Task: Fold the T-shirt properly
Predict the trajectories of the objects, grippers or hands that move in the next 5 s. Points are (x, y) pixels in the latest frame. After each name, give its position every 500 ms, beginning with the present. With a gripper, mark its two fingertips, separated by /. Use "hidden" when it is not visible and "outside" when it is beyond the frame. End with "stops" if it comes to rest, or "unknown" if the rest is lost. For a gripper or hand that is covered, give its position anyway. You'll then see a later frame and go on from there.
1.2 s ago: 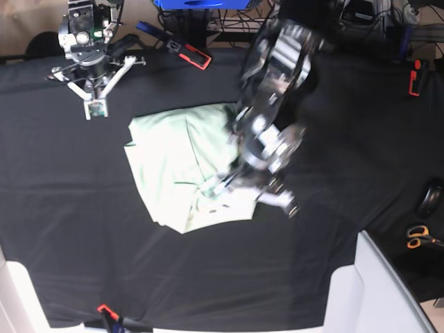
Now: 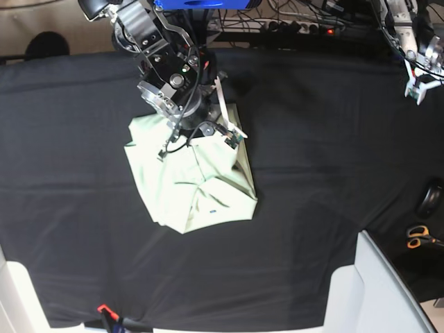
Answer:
robot's left gripper: (439, 62)/(439, 62) (433, 62)/(433, 62) (432, 66)/(432, 66) (432, 65)/(432, 65) (431, 71)/(431, 71) (431, 69)/(431, 69) (431, 69)/(431, 69) (428, 67)/(428, 67) (422, 67)/(422, 67) (407, 85)/(407, 85) (389, 95)/(389, 95)
robot's right gripper: (205, 133)/(205, 133) (212, 121)/(211, 122) (211, 129)/(211, 129) (213, 119)/(213, 119) (217, 117)/(216, 117) (217, 140)/(216, 141) (229, 138)/(229, 138) (228, 139)/(228, 139) (186, 191)/(186, 191) (126, 142)/(125, 142) (151, 115)/(126, 113)

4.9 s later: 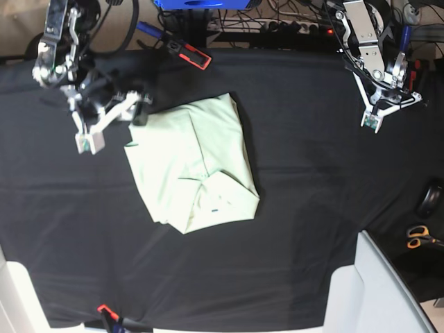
pale green T-shirt: (192, 164) (192, 164) (192, 163) (190, 162) (188, 156) stops
robot's left gripper: (389, 92)/(389, 92) (384, 98)/(384, 98) (385, 96)/(385, 96) (385, 96)/(385, 96) (385, 96)/(385, 96) (385, 95)/(385, 95) (378, 92)/(378, 92) (347, 40)/(347, 40) outside outside (271, 12)/(271, 12)
robot's right gripper: (142, 122)/(123, 121) (152, 116)/(132, 110) (150, 123)/(137, 119) (145, 110)/(144, 109) (155, 92)/(154, 91) (154, 90)/(151, 89) (129, 105)/(109, 102) (107, 46)/(107, 46) (117, 4)/(116, 4) outside outside

